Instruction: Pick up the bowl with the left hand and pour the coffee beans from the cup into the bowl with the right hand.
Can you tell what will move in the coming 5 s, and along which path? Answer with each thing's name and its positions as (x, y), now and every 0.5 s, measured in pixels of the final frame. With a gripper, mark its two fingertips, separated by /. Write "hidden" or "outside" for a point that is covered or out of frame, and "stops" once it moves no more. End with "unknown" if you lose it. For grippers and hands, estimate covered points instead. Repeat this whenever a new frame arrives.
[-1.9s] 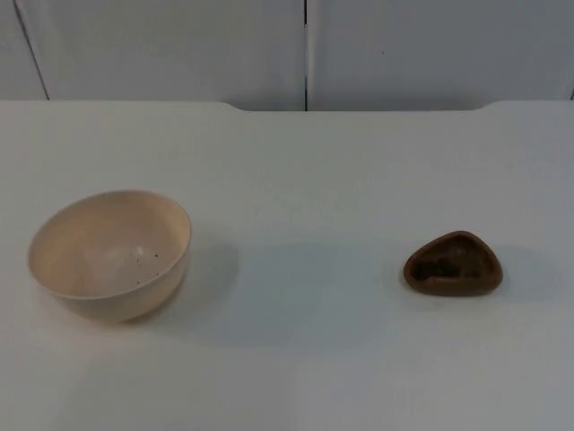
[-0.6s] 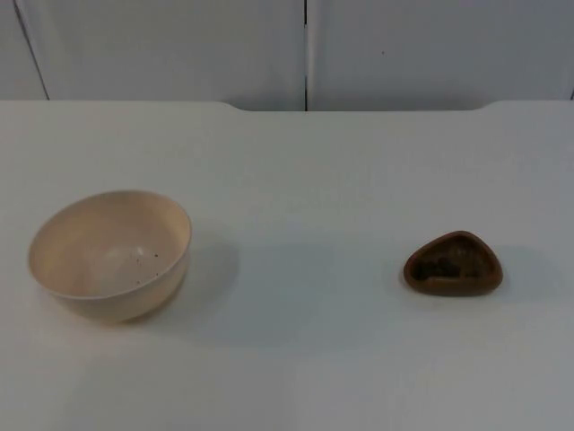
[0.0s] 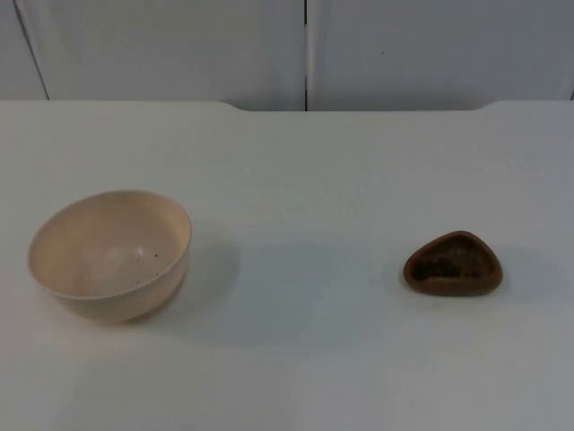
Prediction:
robot's left gripper: outside outside outside outside outside outside outside outside/(47, 106) outside/(82, 170) outside/(78, 218) (17, 274)/(95, 234)

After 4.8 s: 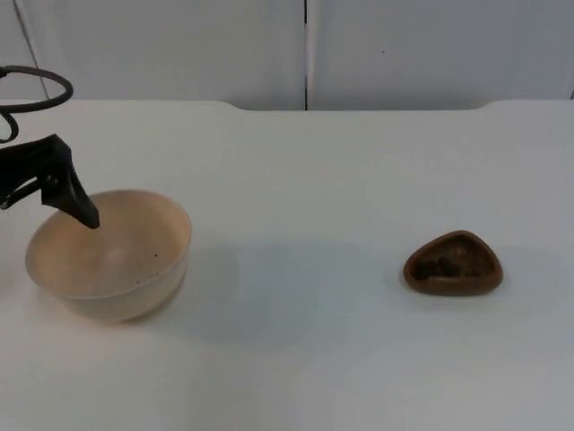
beige bowl: (110, 255) (110, 255) (125, 252) (138, 245) (143, 237) (155, 234) (243, 274) (269, 274) (244, 233) (227, 215) (245, 209)
robot's left gripper: outside/(79, 225) (29, 279)/(104, 237) (50, 269)/(88, 249) (67, 263)/(81, 254) (69, 262)/(81, 256) (85, 265)/(86, 265) (186, 292)/(187, 292) (200, 285)/(202, 285) (169, 222)/(170, 222) (152, 204)/(153, 204) (172, 206)/(173, 206)

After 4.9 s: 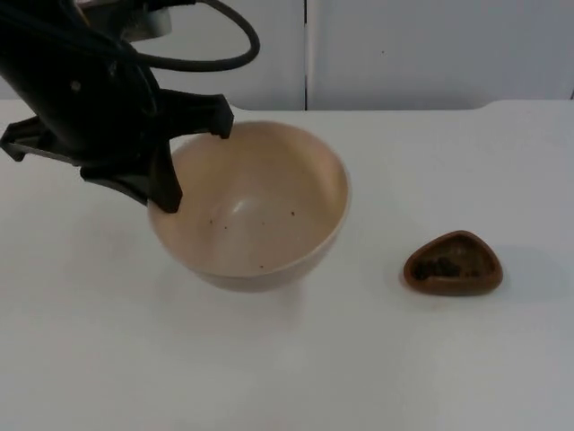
beige bowl: (249, 206) (230, 220) (228, 219) (227, 213) (226, 209) (230, 208) (234, 208) (239, 208) stops
brown triangular cup: (454, 265) (454, 265) (454, 265) (454, 265) (454, 265) (454, 265) (454, 265) (454, 265) (454, 265) (456, 262) (456, 252)
coffee beans: (439, 268) (439, 268) (439, 268) (439, 268) (439, 268) (439, 268) (439, 268) (439, 268) (439, 268) (440, 266) (439, 255)
robot's left gripper: (171, 205)/(173, 205) (147, 217)/(148, 217) (145, 215)/(146, 215) (142, 216)/(144, 216) (141, 217)/(142, 217) (144, 217)/(145, 216) (146, 217)/(148, 216) (153, 220)/(154, 220) stops
robot's right gripper: outside outside outside outside outside (492, 153)/outside (486, 199)/(572, 193) (469, 253)/(544, 248) (464, 263)/(525, 256) (473, 258)/(497, 255) (479, 253)/(490, 252)

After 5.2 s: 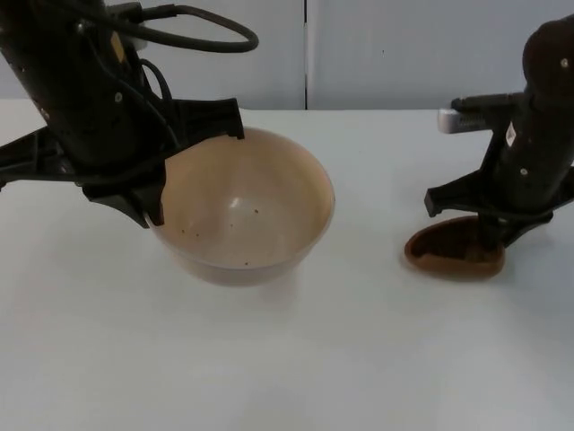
brown triangular cup: (456, 248) (484, 204) (478, 79) (446, 43) (390, 55) (352, 59) (351, 34) (341, 6) (323, 0) hidden hidden
coffee beans: (439, 251) (464, 210) (455, 84) (419, 49) (361, 66) (325, 80) (325, 55) (314, 17) (301, 2) (285, 76) (268, 172)
robot's right gripper: (484, 239)/(493, 238) (511, 196)/(520, 194) (506, 85)/(515, 83) (487, 24)/(496, 21) (403, 39)/(411, 34) (380, 33)/(389, 26) outside outside outside outside outside

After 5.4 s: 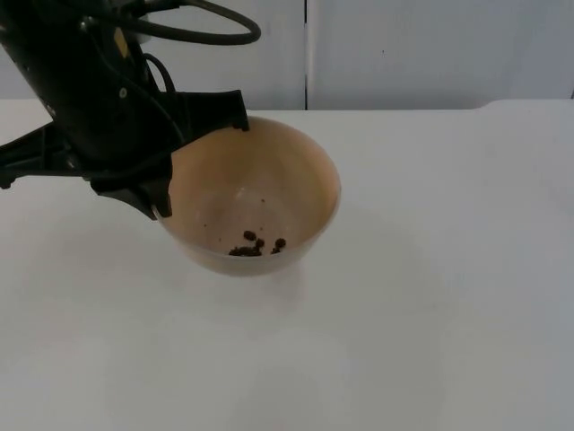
beige bowl: (248, 196) (248, 196) (248, 196) (248, 196) (248, 195) (248, 195) (246, 194) (243, 193) (198, 174) (185, 228) (186, 242)
brown triangular cup: hidden hidden hidden hidden (325, 0) (318, 0) (344, 13) (394, 35) (401, 119) (405, 202) (404, 245)
coffee beans: (254, 248) (244, 248) (247, 247) (250, 245) (248, 245) (247, 245) (244, 245) (240, 244) (201, 222) (185, 269) (186, 282)
robot's left gripper: (163, 209)/(165, 209) (163, 209)/(165, 209) (163, 209)/(165, 209) (163, 209)/(165, 209) (164, 209)/(165, 208) (164, 209)/(165, 208) (164, 209)/(165, 208) (161, 206)/(162, 206) (120, 180)/(121, 179) (108, 244)/(109, 244) (114, 255)/(115, 254)
robot's right gripper: outside outside outside outside outside outside outside (415, 17)/(424, 14) (429, 117)/(437, 115) (433, 189)/(441, 187) (431, 264)/(439, 263)

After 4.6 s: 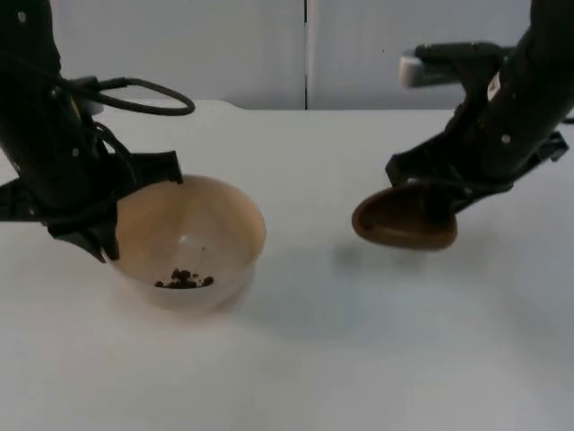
beige bowl: (185, 242) (186, 242) (186, 244) (183, 253) stops
brown triangular cup: (405, 218) (403, 251) (402, 277) (402, 277) (401, 276) (399, 272) stops
robot's left gripper: (109, 251)/(111, 251) (114, 254)/(115, 254) (115, 254)/(116, 254) (110, 270)/(111, 270) (106, 269)/(117, 267) (69, 262)/(151, 243) (45, 152)/(135, 135) (1, 45)/(103, 29) outside/(63, 16) outside outside
robot's right gripper: (433, 205)/(442, 204) (430, 270)/(438, 268) (428, 270)/(436, 269) (428, 270)/(436, 269) (409, 267)/(446, 262) (399, 224)/(454, 219) (437, 92)/(499, 88) outside outside outside outside

